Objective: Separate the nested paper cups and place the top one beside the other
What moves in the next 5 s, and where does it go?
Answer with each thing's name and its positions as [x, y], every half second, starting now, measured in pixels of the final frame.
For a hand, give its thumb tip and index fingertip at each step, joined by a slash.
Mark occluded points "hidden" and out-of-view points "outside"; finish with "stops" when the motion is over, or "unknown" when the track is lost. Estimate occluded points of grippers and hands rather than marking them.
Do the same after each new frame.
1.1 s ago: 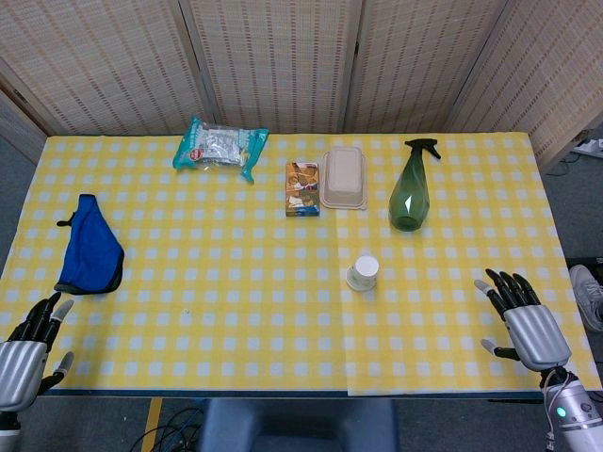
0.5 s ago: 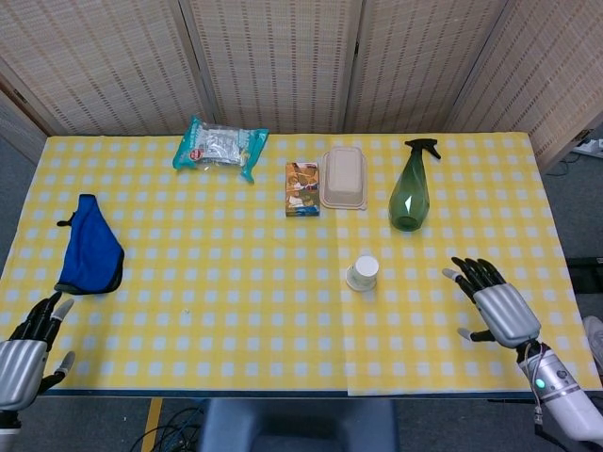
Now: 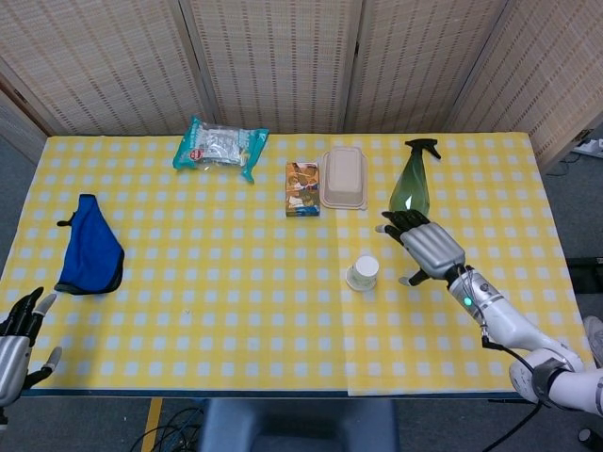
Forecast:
white paper cup: [363, 272] [363, 272] [363, 272] [363, 272] [363, 272] [363, 269] [360, 262] [350, 264] [333, 270] [323, 271] [321, 271]
right robot hand: [400, 280]/[377, 229] [379, 287]/[351, 243] [380, 287]/[352, 247] [379, 284]/[355, 250] [377, 282]/[359, 256] [379, 279]/[360, 251] [376, 274]/[357, 244] [368, 277]/[348, 246] [349, 282]/[329, 253] [338, 280]/[319, 254] [336, 279]/[319, 254]

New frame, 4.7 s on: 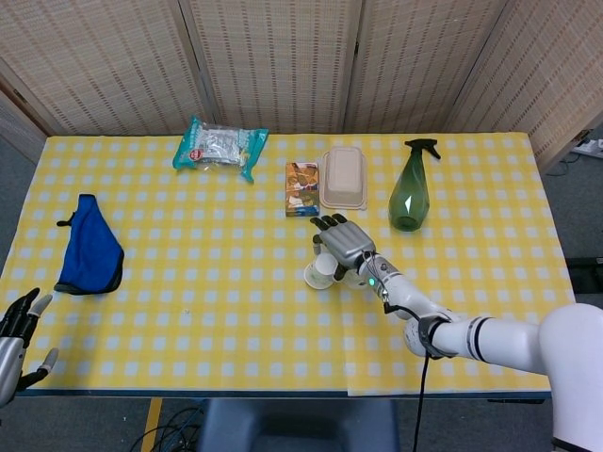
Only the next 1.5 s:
right robot hand: [335, 280]/[318, 254] [336, 279]/[319, 253] [343, 278]/[319, 239] [348, 278]/[319, 227]

